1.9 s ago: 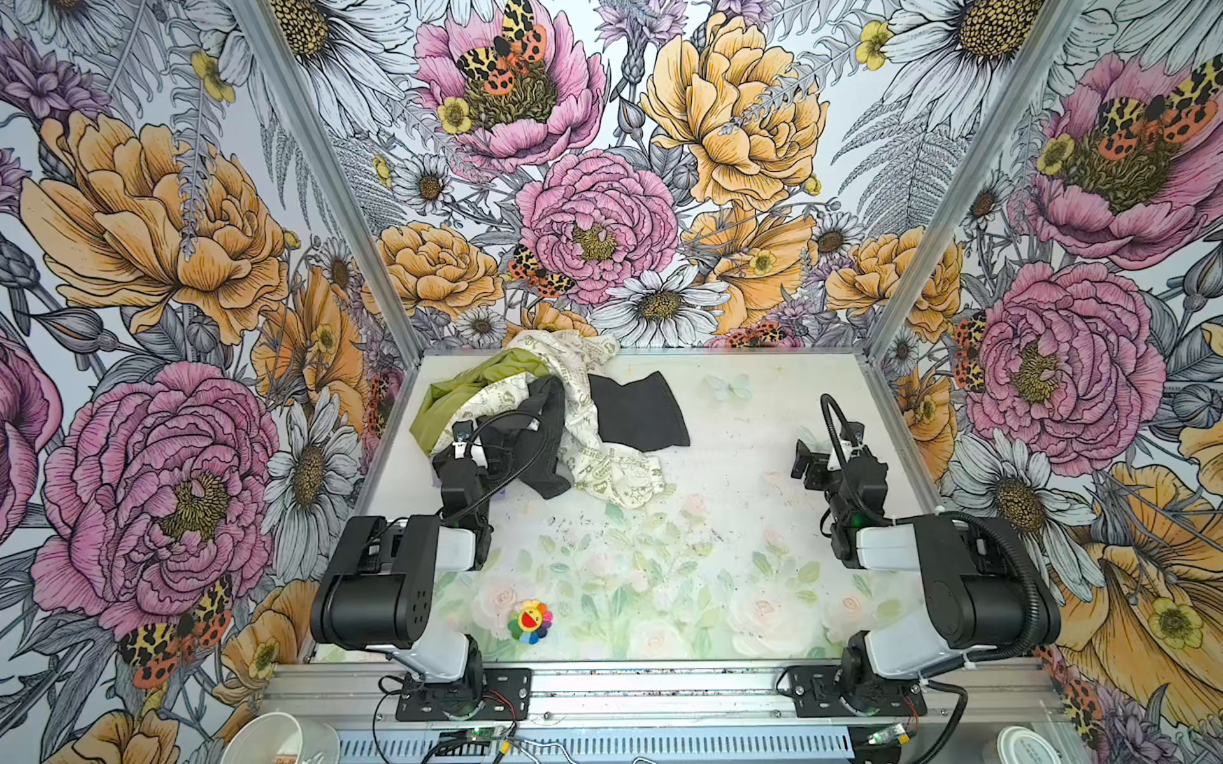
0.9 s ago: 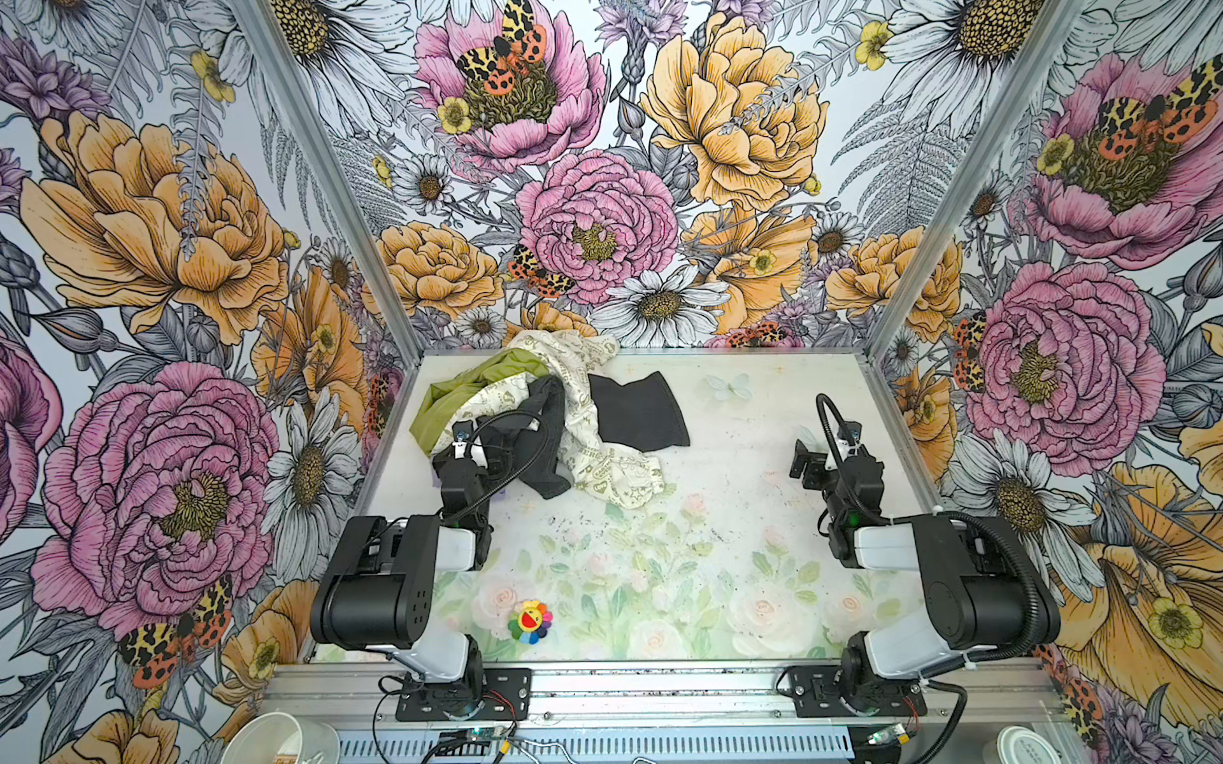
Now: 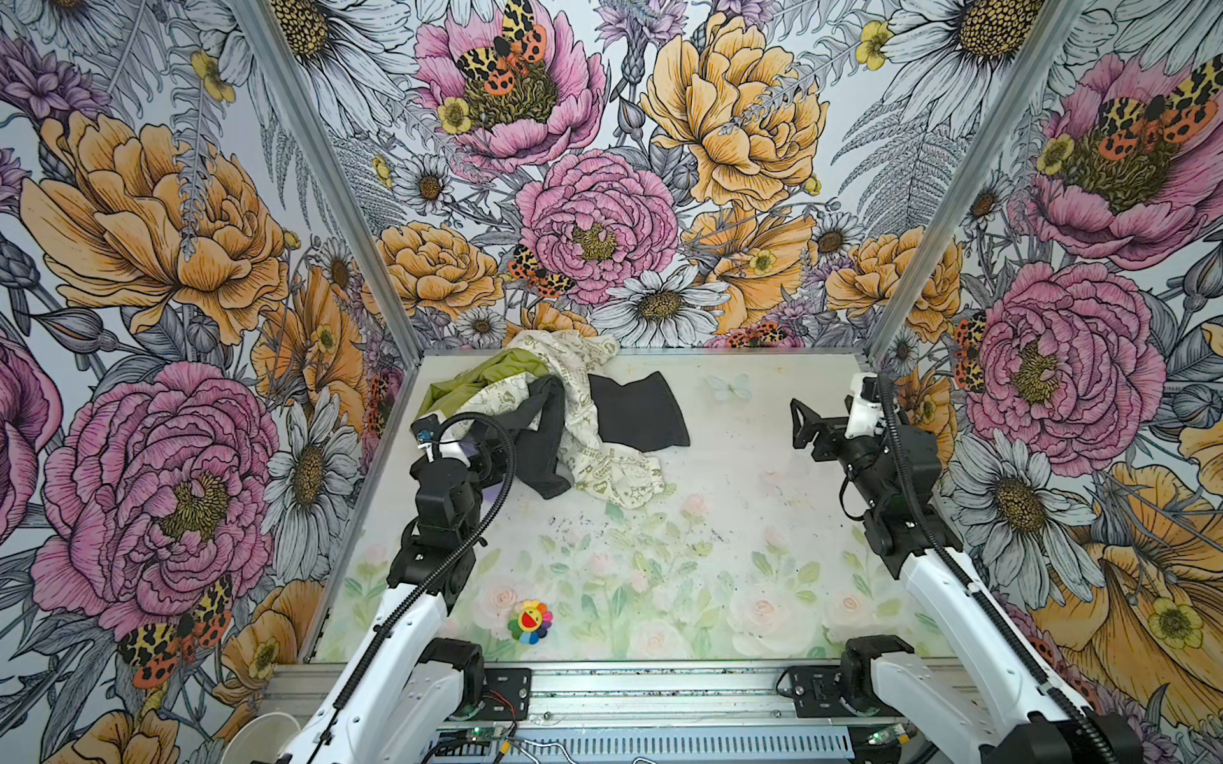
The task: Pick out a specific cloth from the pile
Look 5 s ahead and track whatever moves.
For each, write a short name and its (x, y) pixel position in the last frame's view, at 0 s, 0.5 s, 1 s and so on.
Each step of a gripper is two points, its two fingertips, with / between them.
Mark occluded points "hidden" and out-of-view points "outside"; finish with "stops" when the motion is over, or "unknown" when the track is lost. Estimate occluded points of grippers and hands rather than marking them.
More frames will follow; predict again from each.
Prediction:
purple cloth: (478, 472) (478, 472) (478, 472) (478, 472) (478, 472) (478, 472) (476, 459) (473, 449) (469, 440) (460, 446) (460, 431)
left gripper: (432, 449)/(495, 453) (440, 479)/(497, 487) (445, 479)/(499, 487) (448, 476)/(499, 484) (457, 476)/(492, 482) (467, 476)/(482, 479) (466, 459)/(475, 461) (460, 430)/(470, 432) (452, 400)/(461, 402) (446, 366)/(456, 368) (468, 326)/(477, 328)
right gripper: (793, 399)/(852, 397) (761, 420)/(804, 407) (756, 424)/(796, 405) (744, 436)/(776, 411) (737, 442)/(767, 414) stops

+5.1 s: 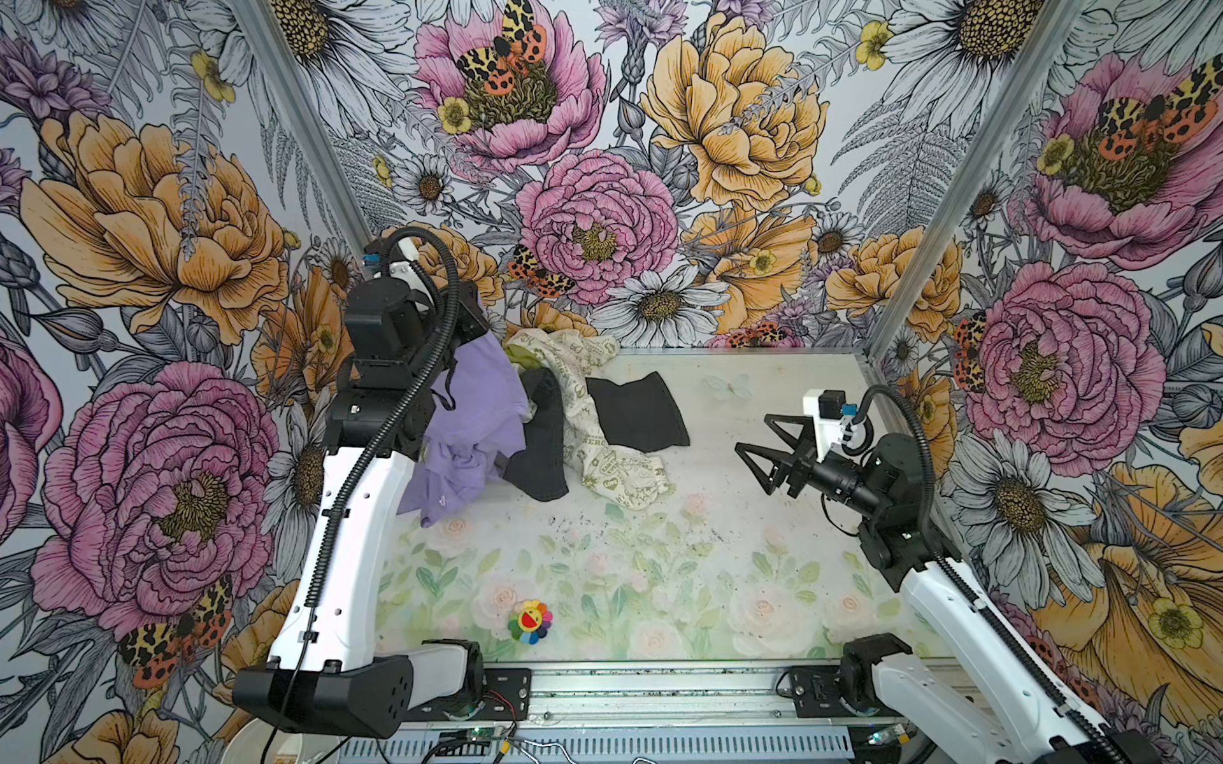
purple cloth: (461, 428) (497, 452) (524, 471) (524, 472) (524, 472) (523, 472) (520, 467) (538, 421) (585, 386) (676, 364) (779, 388)
left gripper: (472, 321)/(481, 323) (540, 362)/(556, 372) (546, 392)/(580, 411) (477, 435)/(523, 453) (460, 469)/(503, 480) (474, 478)/(489, 483) (475, 450)/(485, 454) (506, 381)/(515, 385) (581, 317)/(590, 321) (692, 280)/(699, 286) (778, 317)/(783, 323)
right gripper: (736, 445)/(764, 416) (733, 444)/(763, 417) (731, 444)/(761, 418) (730, 445)/(761, 418) (730, 445)/(760, 418) (728, 445)/(759, 420) (730, 447)/(761, 420) (734, 446)/(765, 420) (744, 440)/(783, 416) (782, 419)/(836, 412) (825, 413)/(887, 418)

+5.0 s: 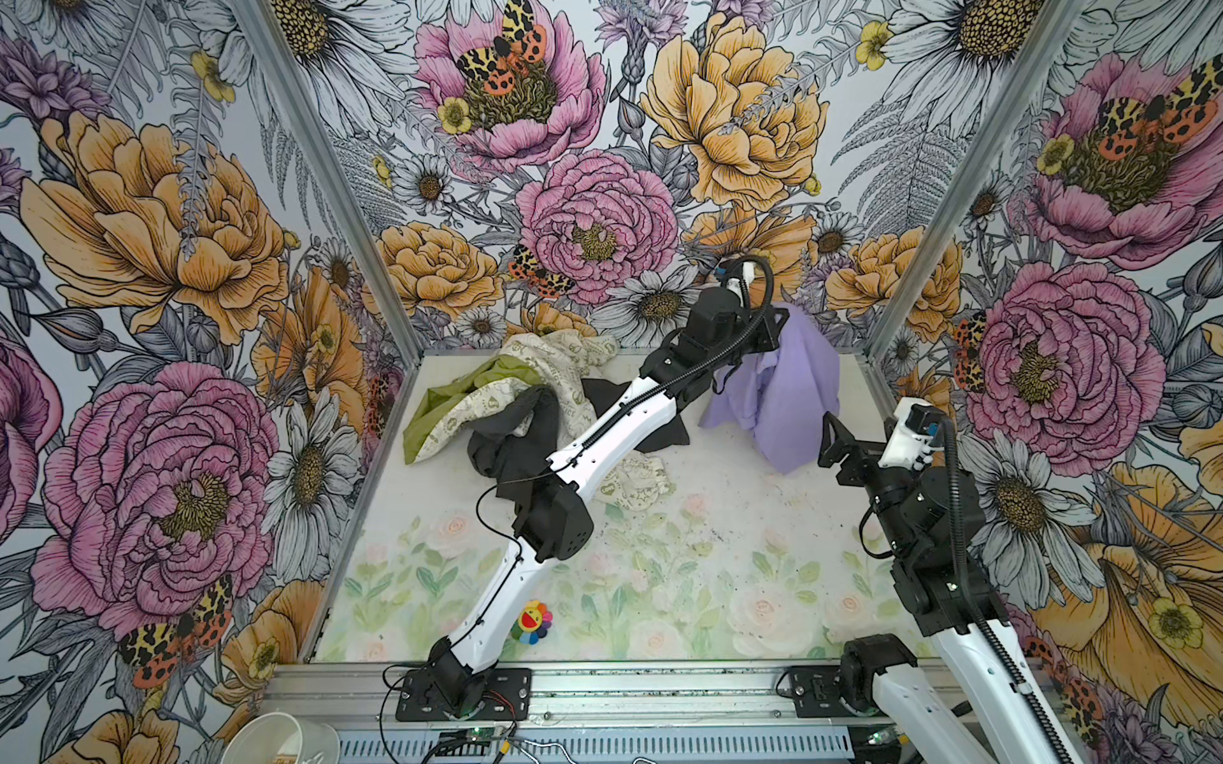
purple cloth: (780, 388) (767, 426) (763, 432) (762, 432) (764, 422) (801, 317) (787, 424) (791, 429) (791, 430) (793, 432) (803, 441)
left gripper: (778, 317)/(783, 323) (770, 365)/(774, 388) (710, 407)/(717, 454) (642, 470)/(676, 489) (604, 453)/(663, 466) (594, 449)/(655, 464) (583, 449)/(644, 466) (578, 449)/(639, 464) (566, 447)/(629, 462) (557, 447)/(620, 460) (534, 447)/(597, 457)
right gripper: (826, 413)/(887, 418) (826, 414)/(885, 423) (789, 412)/(816, 410) (747, 411)/(757, 403) (791, 374)/(799, 369) (820, 302)/(825, 292) (841, 464)/(847, 452) (830, 403)/(838, 376) (757, 413)/(764, 392) (755, 452)/(760, 440) (773, 453)/(780, 440)

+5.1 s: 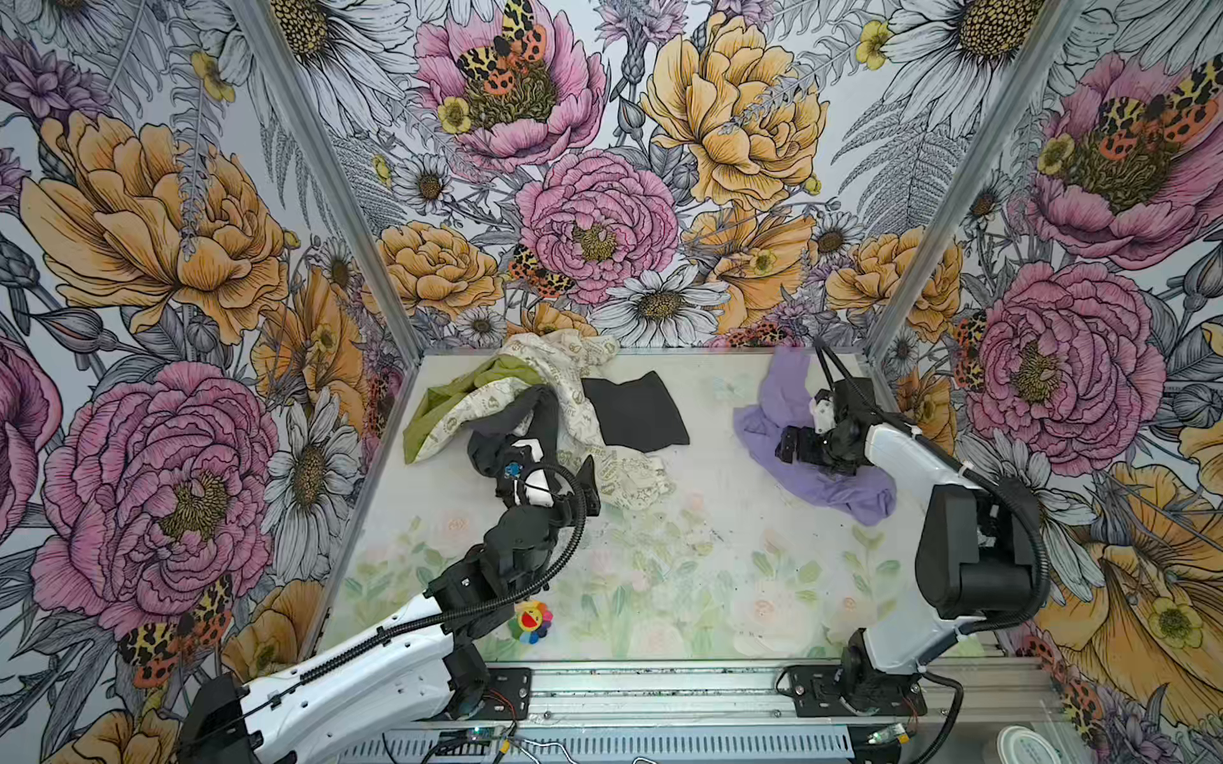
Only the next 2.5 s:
left gripper: (527, 447)/(590, 456) (464, 472)/(533, 474) (448, 469)/(516, 469) (440, 458)/(506, 458) stops
right gripper: (778, 453)/(785, 439) (806, 401)/(850, 407) (803, 426)/(859, 431) (796, 444)/(855, 447) stops

